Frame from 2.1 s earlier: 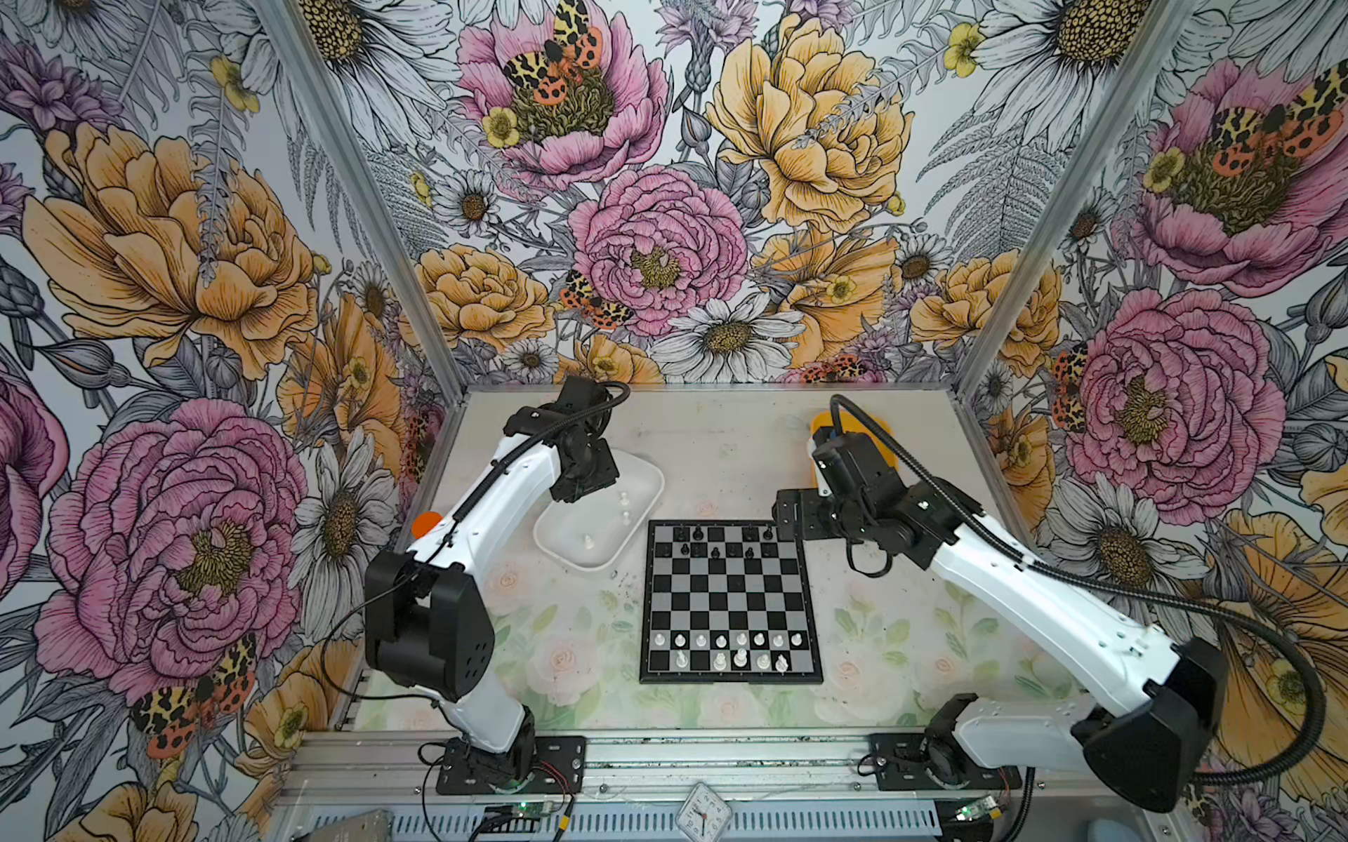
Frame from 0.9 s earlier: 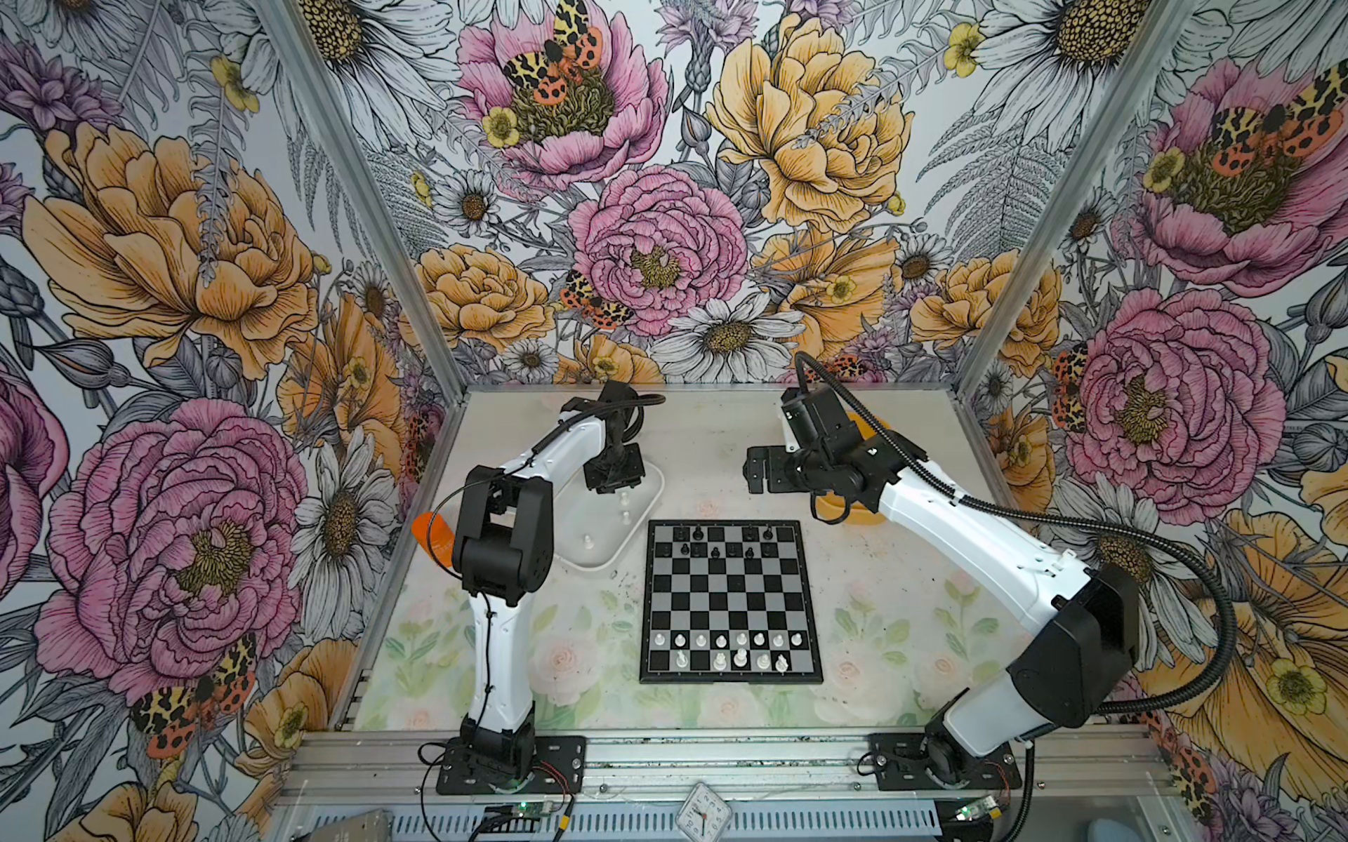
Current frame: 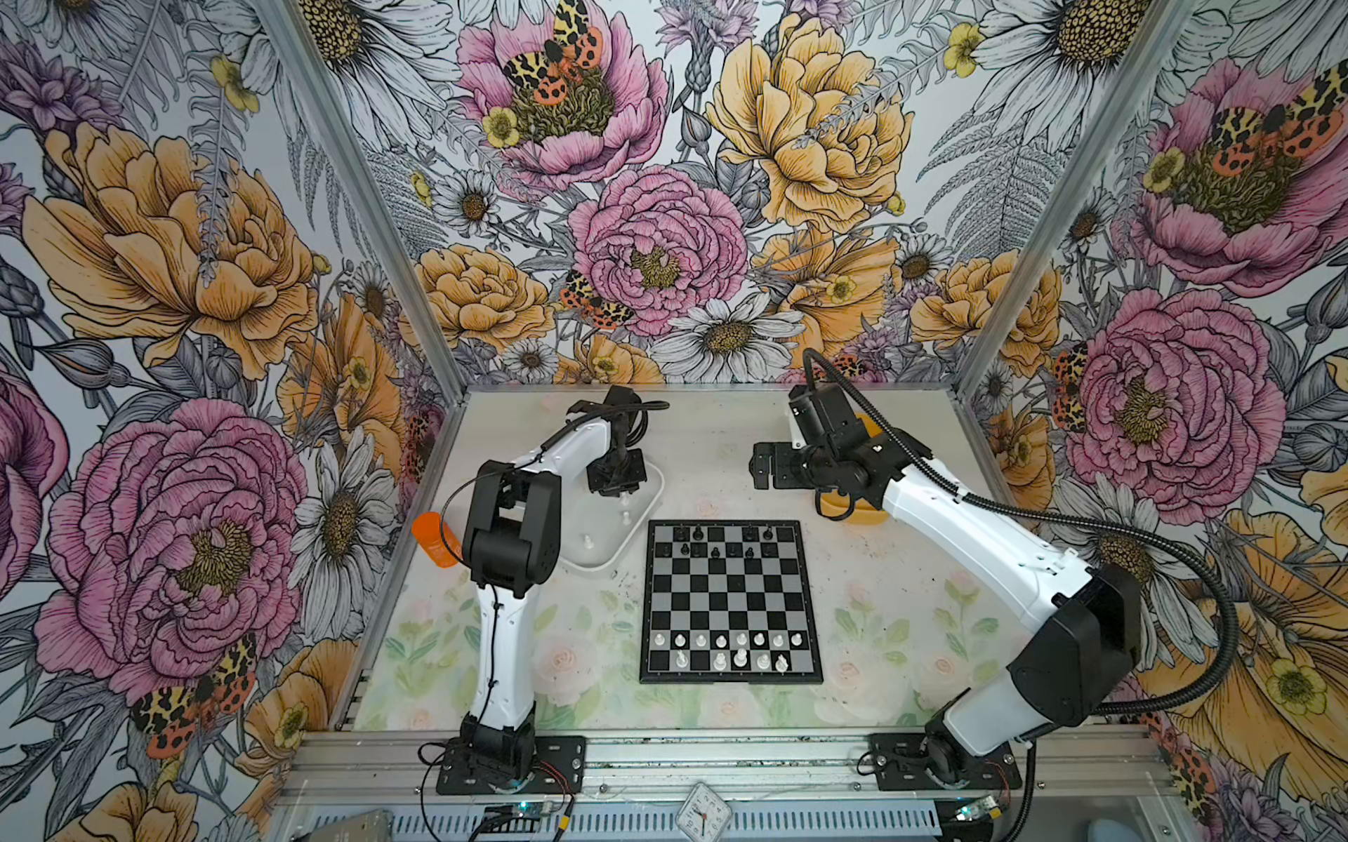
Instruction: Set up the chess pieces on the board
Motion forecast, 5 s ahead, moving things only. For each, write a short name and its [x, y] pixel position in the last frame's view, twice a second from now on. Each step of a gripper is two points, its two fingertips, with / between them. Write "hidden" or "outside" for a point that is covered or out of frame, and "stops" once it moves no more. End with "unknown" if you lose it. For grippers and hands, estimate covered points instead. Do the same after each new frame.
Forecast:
robot's left gripper: [621, 494]/[632, 492] [621, 494]/[632, 491] [622, 498]/[632, 497] [624, 499]/[628, 499] [616, 484]/[621, 483] [636, 564]/[641, 563] [641, 647]/[648, 647] [646, 661]/[654, 660] [653, 656]/[661, 655] [652, 655]/[664, 654] [650, 649]/[670, 647]
robot's right gripper: [753, 466]/[807, 465] [755, 465]/[808, 465] [756, 470]/[810, 470] [758, 470]/[812, 471] [763, 487]/[818, 487] [784, 509]/[839, 507] [810, 540]/[864, 534] [823, 557]/[878, 549] stops

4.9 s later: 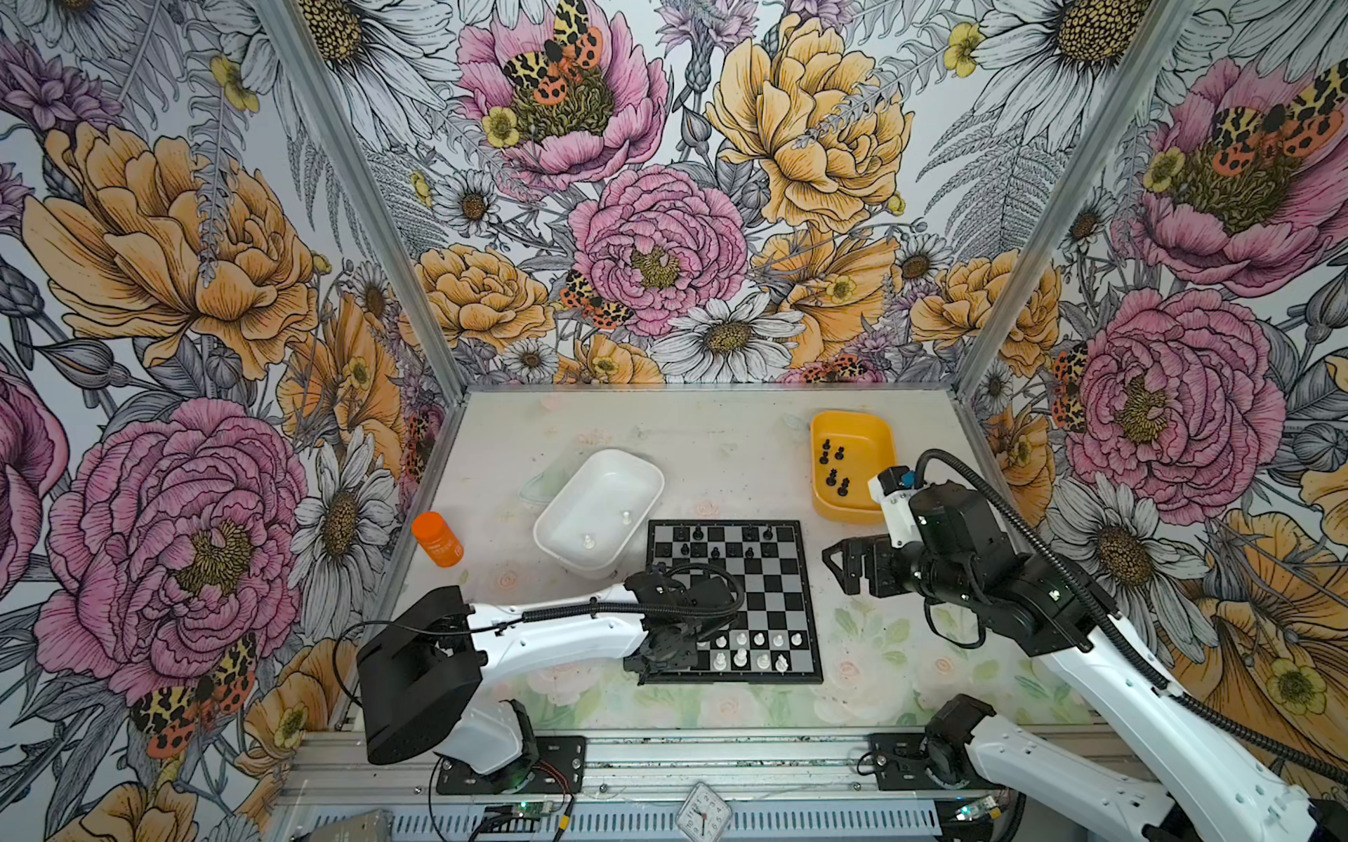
robot's left gripper: [650, 654]/[670, 652] [616, 604]/[637, 597] [568, 541]/[586, 533] [579, 528]/[596, 522] [582, 532]/[598, 527] [584, 533]/[596, 530] [583, 542]/[595, 539] [584, 542]/[594, 539] [586, 540]/[593, 538] [586, 533]/[591, 532] [605, 521]/[610, 520]
robot's right gripper: [825, 556]/[881, 548] [812, 544]/[868, 535] [785, 514]/[839, 509] [767, 488]/[820, 485] [767, 484]/[820, 482] [768, 483]/[822, 482] [768, 483]/[822, 482] [768, 483]/[822, 482] [768, 483]/[822, 482] [767, 484]/[821, 483] [777, 490]/[831, 489]

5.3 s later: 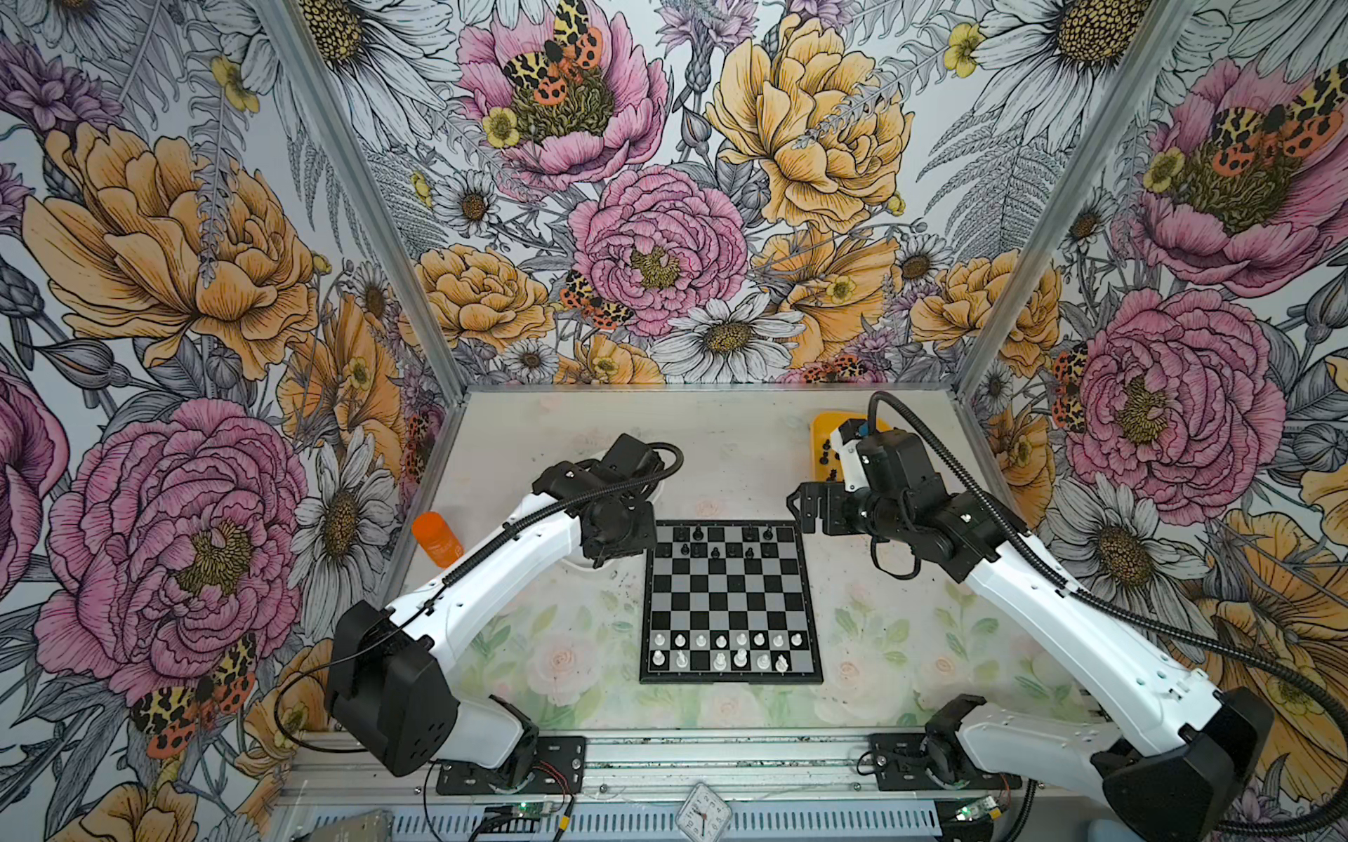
robot's left gripper: [633, 545]/[638, 544] [674, 608]/[679, 608] [692, 645]/[698, 645] [699, 651]/[704, 651] [699, 652]/[705, 652] [700, 657]/[705, 657] [697, 655]/[704, 655] [694, 654]/[707, 655] [692, 626]/[709, 625] [598, 522]/[619, 513] [587, 510]/[609, 502]
robot's right gripper: [789, 502]/[843, 500] [814, 536]/[870, 531] [841, 564]/[897, 557] [847, 574]/[904, 567] [848, 572]/[905, 565] [847, 572]/[905, 565] [847, 572]/[904, 565] [845, 573]/[902, 565] [841, 567]/[899, 558] [814, 536]/[871, 528] [763, 469]/[817, 466]

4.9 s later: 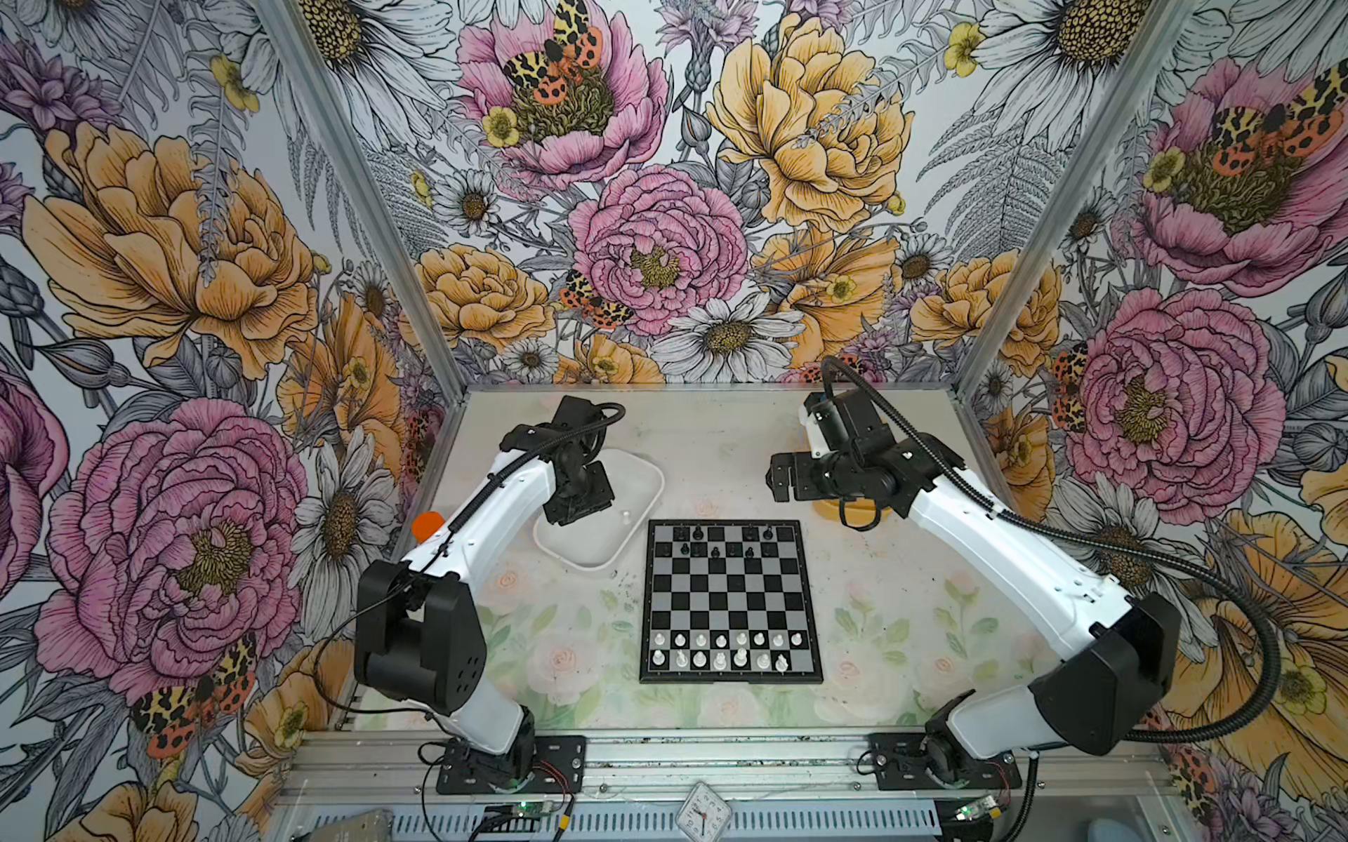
robot's left gripper: [581, 515]/[602, 506] [606, 501]/[627, 494] [612, 509]/[633, 503] [616, 513]/[634, 509] stops

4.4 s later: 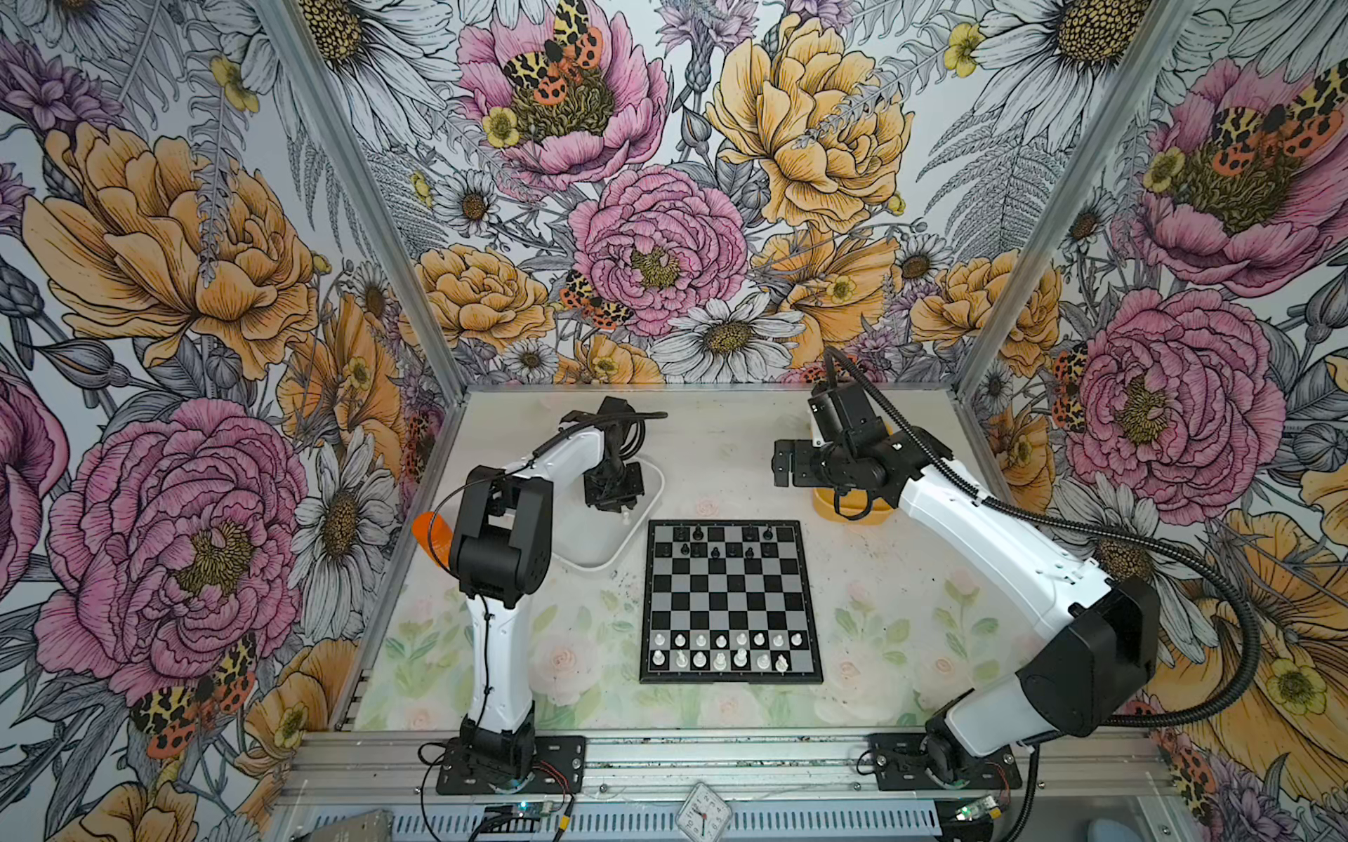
white chess piece: [626, 516] [626, 516] [626, 516] [623, 514] [635, 497] [694, 520] hidden hidden hidden hidden hidden
robot's left gripper: [622, 510]/[633, 508] [621, 515]/[632, 512] [625, 514]/[630, 513] [621, 513]/[625, 512] [620, 482]/[625, 481] [695, 511]/[700, 511] [756, 563]/[761, 564] [808, 632]/[814, 634] [812, 657]/[818, 660] stops
robot's right gripper: [776, 463]/[832, 464] [776, 463]/[832, 464] [777, 465]/[833, 466] [779, 464]/[834, 465] [793, 469]/[850, 471] [843, 504]/[906, 512] [896, 550]/[966, 563] [924, 587]/[997, 600] [947, 610]/[1024, 624] [955, 609]/[1032, 624] [958, 608]/[1035, 624]

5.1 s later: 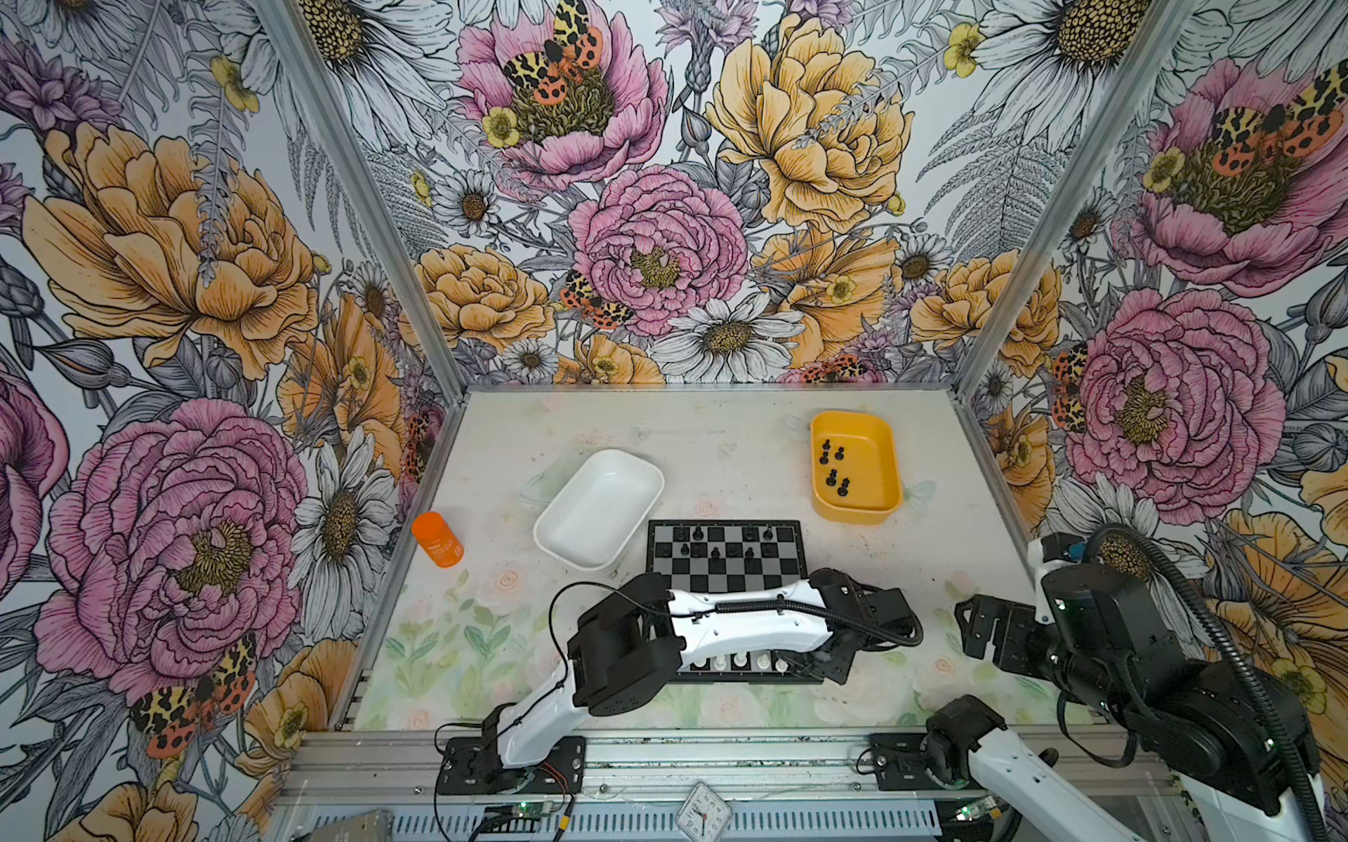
robot's left gripper: [803, 657]/[808, 659] [801, 651]/[807, 654] [798, 650]/[812, 656] [808, 633]/[827, 641] [723, 451]/[758, 445] [676, 394]/[731, 390] [672, 381]/[724, 385] stops
robot's right gripper: [958, 607]/[1036, 624] [959, 607]/[1036, 624] [959, 607]/[1036, 624] [955, 605]/[1033, 619] [902, 552]/[974, 563] [861, 443]/[898, 452] [852, 418]/[875, 426] [843, 424]/[862, 430] [849, 466]/[865, 470] stops

